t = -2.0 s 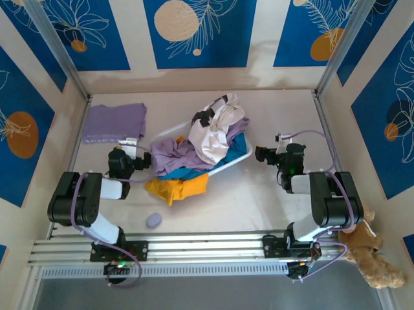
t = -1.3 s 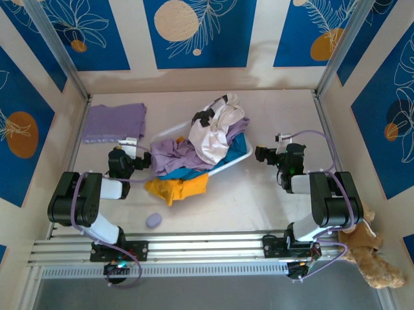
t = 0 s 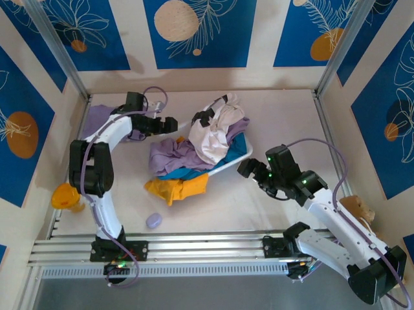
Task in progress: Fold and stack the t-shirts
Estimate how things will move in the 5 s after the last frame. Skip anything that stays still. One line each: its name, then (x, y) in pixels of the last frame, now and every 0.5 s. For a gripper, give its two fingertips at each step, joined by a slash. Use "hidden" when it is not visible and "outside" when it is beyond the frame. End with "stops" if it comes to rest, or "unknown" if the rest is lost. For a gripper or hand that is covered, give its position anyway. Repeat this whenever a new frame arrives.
white printed t-shirt: (214, 129) (218, 129) (228, 130) (241, 131) (255, 132) (261, 133) (264, 133) (266, 133) (265, 129) (269, 113) (271, 110)
white plastic laundry basket: (201, 146) (205, 149) (218, 152) (235, 155) (252, 159) (261, 159) (269, 159) (277, 158) (282, 154) (292, 132) (293, 129)
crumpled purple t-shirt: (192, 150) (196, 155) (210, 160) (228, 165) (246, 169) (256, 172) (264, 174) (273, 176) (277, 173) (294, 141) (297, 136)
teal t-shirt: (212, 160) (218, 163) (232, 165) (250, 166) (269, 168) (279, 167) (288, 166) (296, 165) (299, 159) (307, 124) (309, 119)
yellow t-shirt: (178, 183) (189, 187) (209, 191) (234, 195) (259, 199) (272, 201) (282, 202) (293, 204) (295, 198) (323, 160) (327, 154)
robot's left gripper: (163, 131)/(178, 129) (176, 142)/(190, 139) (184, 147)/(197, 142) (211, 157)/(223, 152) (231, 163)/(244, 157) (229, 160)/(243, 156) (231, 161)/(246, 158) (239, 157)/(254, 155) (203, 148)/(220, 146) (198, 152)/(215, 151) (196, 153)/(213, 152)
robot's right gripper: (241, 169)/(260, 182) (246, 165)/(260, 181) (237, 146)/(251, 161) (259, 125)/(274, 140) (279, 130)/(294, 147) (278, 144)/(293, 161) (290, 142)/(306, 160) (269, 148)/(287, 165) (276, 152)/(292, 169) (293, 115)/(309, 130) (273, 110)/(285, 123)

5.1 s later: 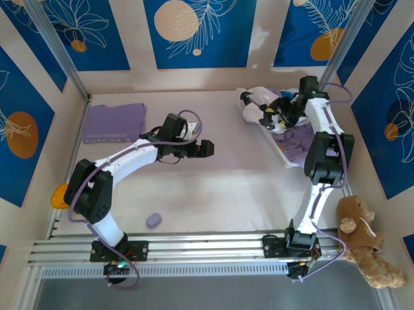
white printed t-shirt: (272, 110) (272, 106) (267, 123) (251, 140) (235, 159) (228, 166) (229, 164) (227, 153) (216, 133) (209, 128) (207, 135)
crumpled purple t-shirt: (297, 136) (294, 136) (292, 132) stops
robot's left gripper: (195, 152)/(213, 151) (181, 144)/(198, 140) (140, 149)/(156, 140) (135, 166)/(152, 156) (154, 172)/(173, 166) (184, 165)/(203, 164) (214, 162)/(221, 162) (201, 123)/(202, 123) (126, 60)/(127, 60) (134, 64)/(134, 64) (133, 84)/(134, 84)
robot's right gripper: (270, 110)/(280, 122) (279, 94)/(279, 95) (237, 95)/(238, 95) (198, 158)/(216, 161) (226, 179)/(244, 183) (236, 188)/(239, 189) (241, 179)/(242, 179) (249, 156)/(250, 156) (283, 103)/(284, 103) (292, 89)/(292, 89) (309, 22)/(310, 23)

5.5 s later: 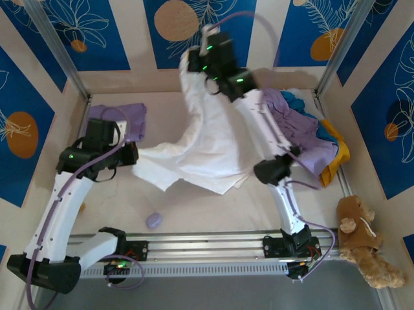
white printed t-shirt: (206, 142) (188, 158) (188, 158) (188, 158) (189, 159) (191, 160) (194, 162) (196, 164) (196, 164) (196, 163) (193, 158)
robot's left gripper: (135, 152)/(135, 152) (132, 170)/(138, 169) (143, 168)/(152, 166) (148, 169)/(156, 166) (148, 169)/(157, 166) (149, 173)/(158, 170) (149, 173)/(158, 171) (147, 153)/(157, 151) (158, 142)/(168, 139) (167, 132)/(177, 129) (158, 128)/(167, 125)
robot's right gripper: (191, 52)/(192, 52) (183, 119)/(200, 120) (223, 163)/(235, 164) (234, 192)/(242, 193) (237, 190)/(239, 190) (248, 194)/(248, 195) (270, 209)/(270, 210) (266, 198)/(276, 202) (239, 170)/(250, 174) (227, 155)/(238, 157) (214, 141)/(224, 143)

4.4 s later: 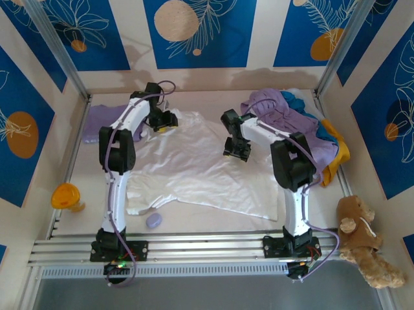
robot's left gripper: (167, 130)/(176, 127) (160, 130)/(170, 126) (154, 117)/(165, 112) (136, 151)/(148, 146) (121, 163)/(133, 157) (115, 172)/(127, 164) (114, 176)/(126, 168) (115, 183)/(125, 176) (120, 193)/(128, 188) (128, 189)/(130, 187) (127, 188)/(127, 187)
robot's right gripper: (230, 156)/(241, 159) (217, 145)/(227, 147) (221, 143)/(231, 146) (260, 184)/(271, 190) (276, 193)/(282, 199) (272, 191)/(277, 195) (273, 194)/(275, 195) (274, 190)/(274, 191) stops

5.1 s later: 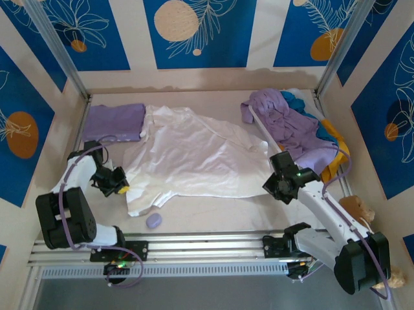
white printed t-shirt: (193, 158) (190, 151) (187, 145) (183, 128) (184, 132) (181, 126) (168, 87) (170, 113) (186, 153) (186, 161) (186, 161)
robot's left gripper: (127, 189)/(128, 189) (126, 192)/(126, 192) (121, 148)/(121, 147) (96, 78)/(96, 78) (76, 52)/(76, 52) (85, 34)/(85, 33) outside (75, 83)/(75, 83) (114, 171)/(114, 170) (122, 188)/(122, 188) (120, 188)/(120, 187)
robot's right gripper: (273, 191)/(273, 191) (277, 196)/(277, 197) (267, 164)/(267, 164) (275, 109)/(276, 109) (297, 92)/(297, 92) (278, 74)/(279, 74) (275, 25)/(276, 25) (278, 135)/(278, 135) (272, 196)/(273, 196) (273, 204)/(273, 205) (268, 214)/(269, 214)

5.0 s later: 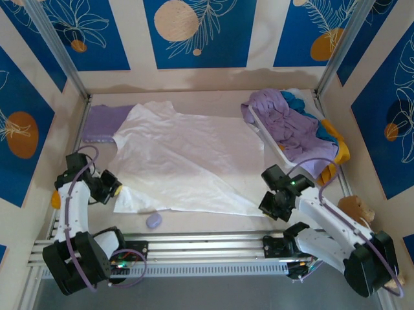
white printed t-shirt: (186, 161) (187, 159) (187, 156) (188, 152) stops
robot's left gripper: (120, 188)/(120, 188) (121, 190)/(121, 190) (114, 173)/(114, 172) (114, 164)/(114, 164) (115, 162)/(115, 161) (115, 160)/(119, 151) (112, 164)/(117, 154) (117, 183)/(122, 173) (118, 185)/(121, 180) (117, 167)/(117, 167) (129, 144)/(129, 144)
robot's right gripper: (268, 214)/(269, 214) (266, 206)/(266, 206) (267, 194)/(267, 194) (268, 184)/(268, 184) (268, 179)/(268, 180) (263, 174)/(271, 179) (236, 174)/(246, 178) (192, 175)/(201, 178) (184, 177)/(193, 180) (183, 176)/(192, 179) (179, 175)/(188, 178)

